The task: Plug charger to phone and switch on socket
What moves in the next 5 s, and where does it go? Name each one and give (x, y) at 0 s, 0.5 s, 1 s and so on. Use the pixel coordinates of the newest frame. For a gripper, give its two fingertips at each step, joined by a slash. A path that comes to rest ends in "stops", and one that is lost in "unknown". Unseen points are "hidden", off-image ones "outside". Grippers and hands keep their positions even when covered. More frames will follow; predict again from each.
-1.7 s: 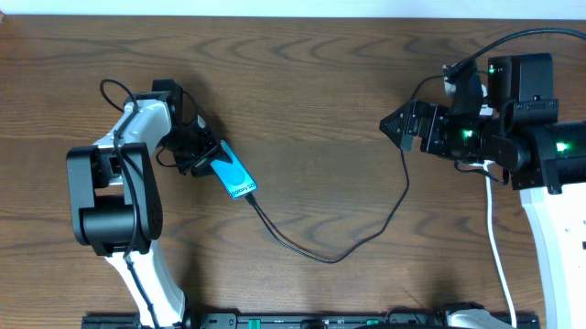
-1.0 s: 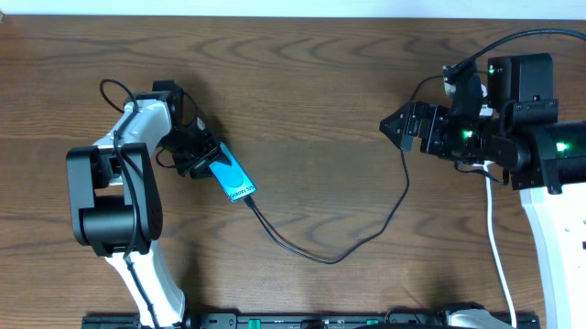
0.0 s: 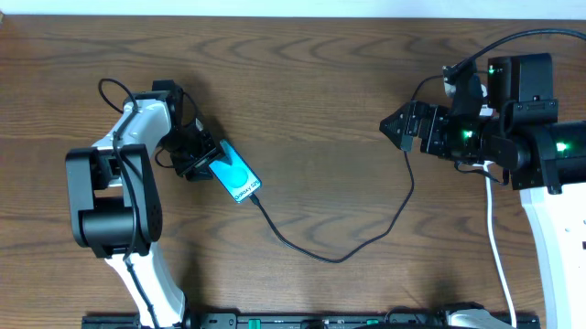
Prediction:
robot's left gripper: (211, 177)/(228, 165) (205, 174)/(228, 158) (171, 120)/(209, 101) (139, 131)/(186, 119) (134, 133)/(183, 121) (137, 131)/(185, 118) stops
robot's right gripper: (383, 125)/(424, 136) (384, 129)/(427, 139) (416, 116)/(463, 130) (478, 78)/(502, 107) (473, 94)/(501, 118) (499, 83)/(535, 99) (481, 94)/(510, 111) (476, 100)/(503, 116) (466, 106)/(492, 123) (462, 102)/(489, 118) (461, 103)/(488, 118)

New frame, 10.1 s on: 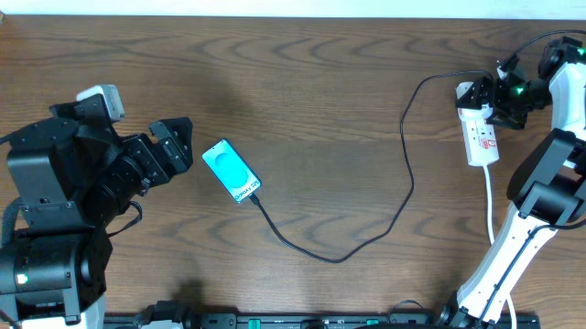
robot's right gripper: (458, 104)/(487, 120) (457, 103)/(487, 118) (457, 104)/(487, 119) (456, 105)/(485, 120) (472, 101)/(502, 120) (494, 88)/(536, 105) (503, 85)/(560, 98) (479, 85)/(536, 93) stops

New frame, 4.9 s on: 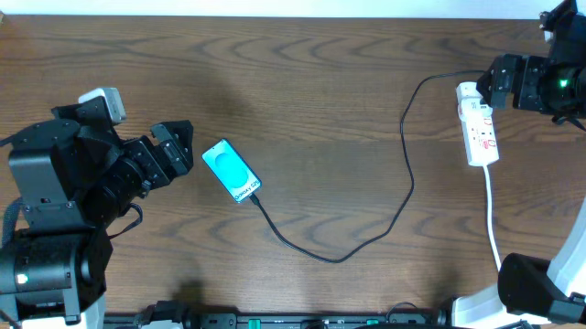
robot's left gripper: (143, 141)/(190, 125) (135, 190)/(183, 170) (121, 243)/(170, 227) (132, 192)/(176, 183) (150, 191)/(189, 182) stops
robot's right gripper: (479, 85)/(536, 93) (479, 85)/(536, 93) (479, 85)/(536, 93) (479, 85)/(536, 93) (479, 85)/(536, 93) (479, 85)/(536, 93) (479, 85)/(536, 93) (479, 85)/(536, 93) (452, 61)/(512, 55) (431, 98)/(494, 82) (416, 170)/(475, 153)

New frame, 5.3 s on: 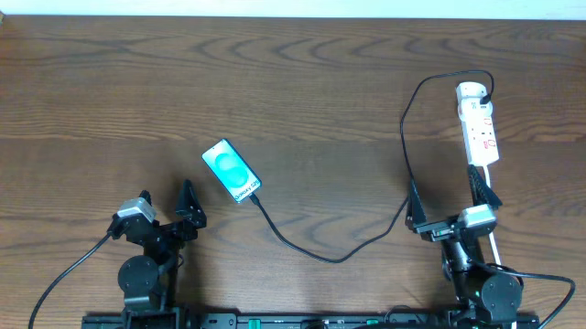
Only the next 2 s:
robot's right gripper: (411, 181)/(466, 167) (409, 190)/(457, 184) stops

